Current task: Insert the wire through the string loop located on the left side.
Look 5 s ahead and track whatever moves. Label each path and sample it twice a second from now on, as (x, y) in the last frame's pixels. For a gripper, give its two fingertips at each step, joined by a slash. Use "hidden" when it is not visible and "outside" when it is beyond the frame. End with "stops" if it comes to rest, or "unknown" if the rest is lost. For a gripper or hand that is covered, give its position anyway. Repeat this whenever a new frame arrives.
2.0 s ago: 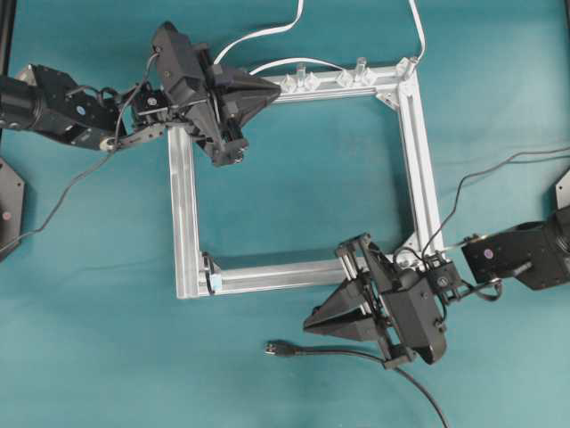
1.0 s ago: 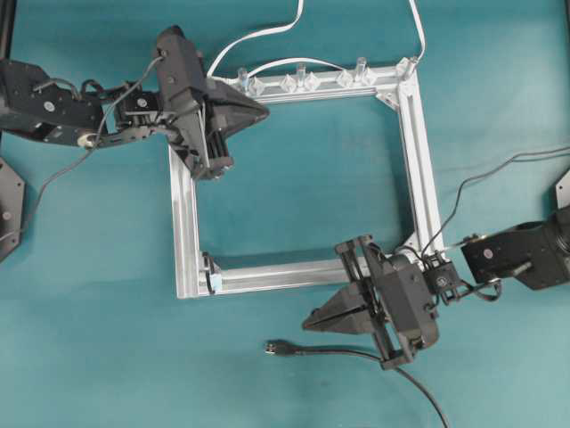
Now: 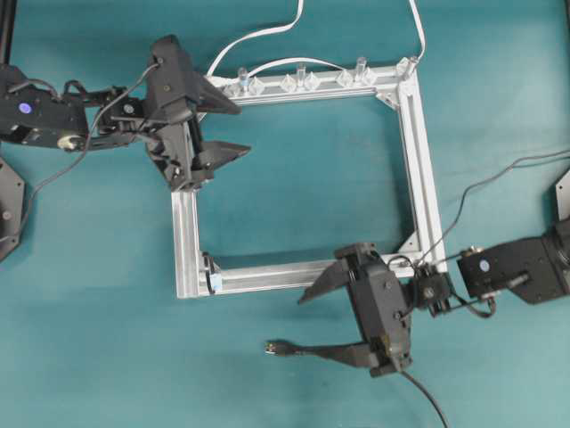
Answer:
black USB cable: (361, 355) (361, 355) (361, 355) (361, 354) (362, 351) (362, 352) (367, 354) (370, 355) (373, 347) (378, 335) (379, 329)
robot's left gripper: (237, 104)/(250, 154) (225, 132)/(233, 184) (219, 141)/(226, 192) (219, 143)/(225, 194) (219, 143)/(225, 195) (219, 143)/(225, 195) (219, 144)/(225, 196) (220, 147)/(225, 199) (220, 150)/(225, 202) (221, 154)/(225, 206) (221, 157)/(225, 210)
robot's right gripper: (316, 361)/(302, 303) (310, 379)/(301, 323) (312, 379)/(304, 328) (314, 377)/(307, 332) (316, 364)/(313, 341) (315, 365)/(312, 342) (313, 363)/(312, 356) (313, 365)/(312, 358) (312, 363)/(311, 356) (310, 338)/(309, 331) (309, 336)/(308, 328)

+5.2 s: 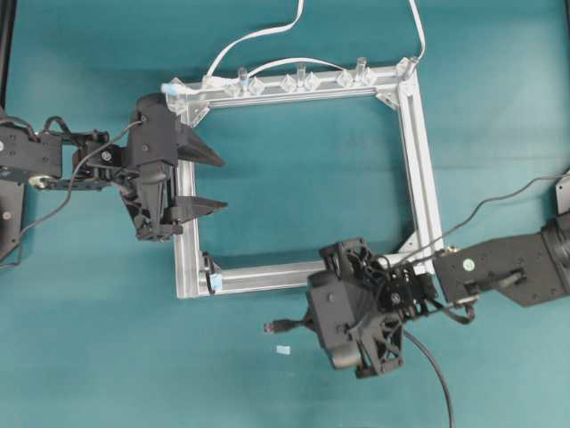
black USB cable: (379, 327) (381, 305) (379, 294) (378, 291) (378, 291) (375, 291) (360, 289) (345, 288) (329, 287) (311, 285) (307, 284)
robot's left gripper: (221, 158)/(225, 211) (221, 158)/(225, 211) (222, 159)/(225, 211) (221, 159)/(225, 212) (221, 159)/(225, 212) (214, 158)/(217, 211) (190, 171)/(190, 225) (172, 175)/(171, 229) (154, 181)/(150, 235) (137, 179)/(133, 234) (118, 178)/(113, 234)
robot's right gripper: (308, 331)/(306, 324) (298, 298)/(297, 291) (294, 280)/(293, 273) (293, 278)/(292, 270) (292, 278)/(291, 271) (291, 278)/(290, 271) (277, 281)/(276, 273) (254, 285)/(253, 278) (236, 278)/(236, 271) (216, 280)/(216, 273) (213, 281)/(213, 274)

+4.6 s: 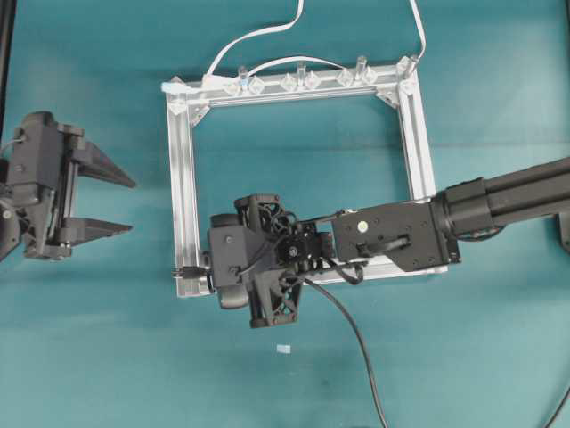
robot's left gripper: (133, 179)/(129, 234) (116, 178)/(111, 234) (115, 188)/(107, 244) (129, 241)/(112, 296) (134, 247)/(118, 301) (145, 244)/(130, 299) (194, 256)/(181, 315) (202, 243)/(193, 300) (198, 262)/(196, 280) stops

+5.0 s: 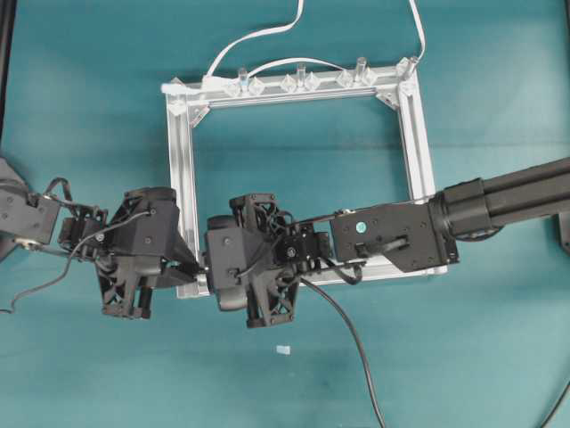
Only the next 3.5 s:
black USB cable: (305, 284) (303, 286) (295, 288) (317, 341) (316, 363) (313, 366) stops
robot's left gripper: (195, 262)/(193, 280) (191, 260)/(188, 279) (184, 262)/(181, 280) (143, 264)/(140, 283) (119, 265)/(115, 283) (111, 266)/(107, 285) (113, 249)/(101, 302) (114, 243)/(99, 298)
robot's right gripper: (207, 281)/(207, 273) (210, 312)/(207, 252) (213, 312)/(210, 252) (213, 312)/(210, 252) (213, 312)/(210, 253) (213, 312)/(210, 253) (214, 312)/(210, 253) (214, 301)/(211, 241)

